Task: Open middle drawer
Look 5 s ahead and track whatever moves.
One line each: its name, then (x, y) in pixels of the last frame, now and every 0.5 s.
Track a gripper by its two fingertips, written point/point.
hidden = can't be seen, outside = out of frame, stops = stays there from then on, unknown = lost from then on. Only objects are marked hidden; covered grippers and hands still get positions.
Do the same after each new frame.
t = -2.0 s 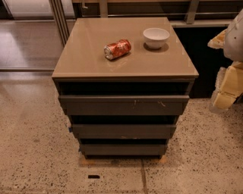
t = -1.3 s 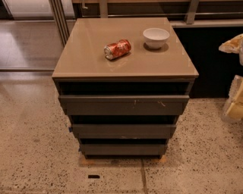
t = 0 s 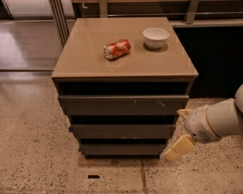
robot gripper with yellow fingers: (178, 112)/(162, 158) (171, 119)/(160, 149) (165, 130)/(162, 136) (160, 137)/(158, 142) (155, 144)/(153, 148) (152, 146)/(151, 149) (154, 138)/(152, 140) (155, 139)/(153, 141) (152, 139)/(150, 141) (151, 136)/(148, 138) (148, 129)/(145, 131)

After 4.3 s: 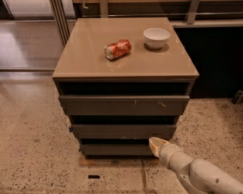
robot gripper with yellow fingers: (151, 138)/(149, 140) (149, 131)/(146, 133) (146, 124)/(144, 126) (144, 120)/(141, 122) (143, 120)/(140, 122) (144, 120)/(141, 121) (144, 120)/(142, 121) stops

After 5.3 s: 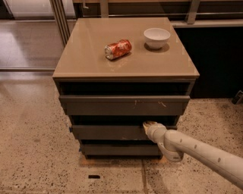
grey drawer: (124, 129) (124, 129) (124, 129) (124, 130) (124, 130) (124, 132) (124, 134) stops
robot gripper with yellow fingers: (145, 122)/(144, 123) (145, 117)/(143, 119) (144, 116)/(142, 118) (143, 118)/(141, 120) (142, 119)/(140, 121) (142, 124)/(141, 126) (142, 128)/(140, 130) (140, 131)/(139, 134) (141, 135)/(140, 138) (140, 131)/(139, 133) (141, 123)/(140, 125)

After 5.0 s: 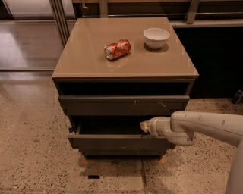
grey drawer: (124, 135) (124, 135) (124, 135) (124, 135) (124, 137) (124, 140) (124, 142) (124, 144) (124, 147) (124, 149) (124, 149)
robot gripper with yellow fingers: (141, 123)/(140, 125) (139, 125)/(138, 127) (138, 128)/(137, 130) (138, 130)/(138, 133) (139, 133)/(139, 136) (140, 138)/(139, 140) (140, 142)/(140, 144) (142, 147)/(142, 149) (144, 152)/(143, 155) (145, 156)/(144, 159) (145, 156)/(145, 159)

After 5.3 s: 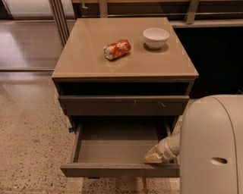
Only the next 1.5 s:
robot gripper with yellow fingers: (145, 156)/(145, 158) (147, 154)/(146, 161) (149, 152)/(147, 163) (150, 150)/(148, 165)

